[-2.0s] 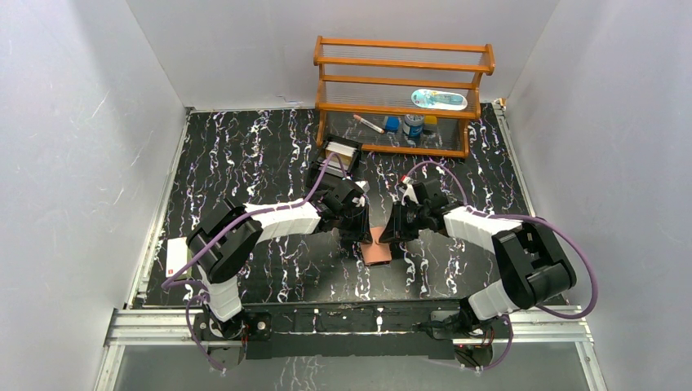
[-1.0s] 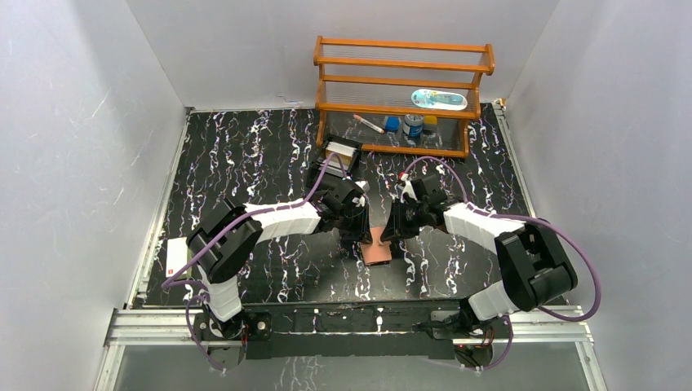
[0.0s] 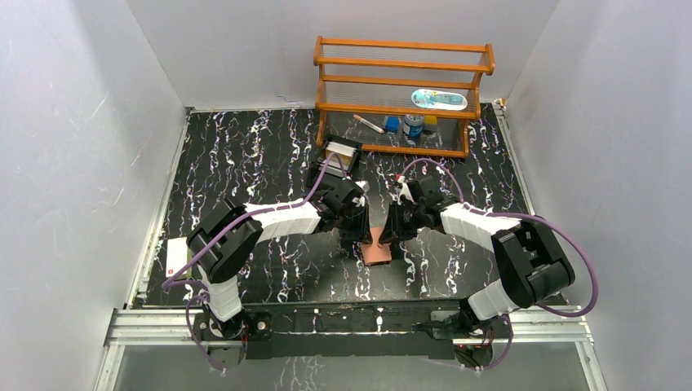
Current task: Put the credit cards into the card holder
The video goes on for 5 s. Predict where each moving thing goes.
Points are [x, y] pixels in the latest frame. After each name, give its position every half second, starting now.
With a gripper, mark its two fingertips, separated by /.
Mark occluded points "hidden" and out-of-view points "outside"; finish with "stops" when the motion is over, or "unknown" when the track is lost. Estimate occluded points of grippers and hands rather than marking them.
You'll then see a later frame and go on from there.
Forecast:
robot's left gripper: [369, 241]/[372, 241] [370, 241]/[372, 241] [370, 241]/[372, 241] [370, 241]/[372, 241] [370, 241]/[372, 241] [370, 241]/[372, 241] [370, 241]/[372, 241] [370, 241]/[372, 241] [369, 241]/[371, 241] [367, 241]/[370, 241] [350, 230]/[356, 229]
robot's right gripper: [379, 240]/[383, 240] [381, 237]/[384, 238] [381, 238]/[384, 238] [379, 240]/[382, 240] [380, 240]/[383, 240] [380, 241]/[383, 241] [379, 241]/[382, 241] [379, 243]/[381, 242] [379, 243]/[381, 243] [379, 245]/[381, 244] [381, 229]/[389, 227]

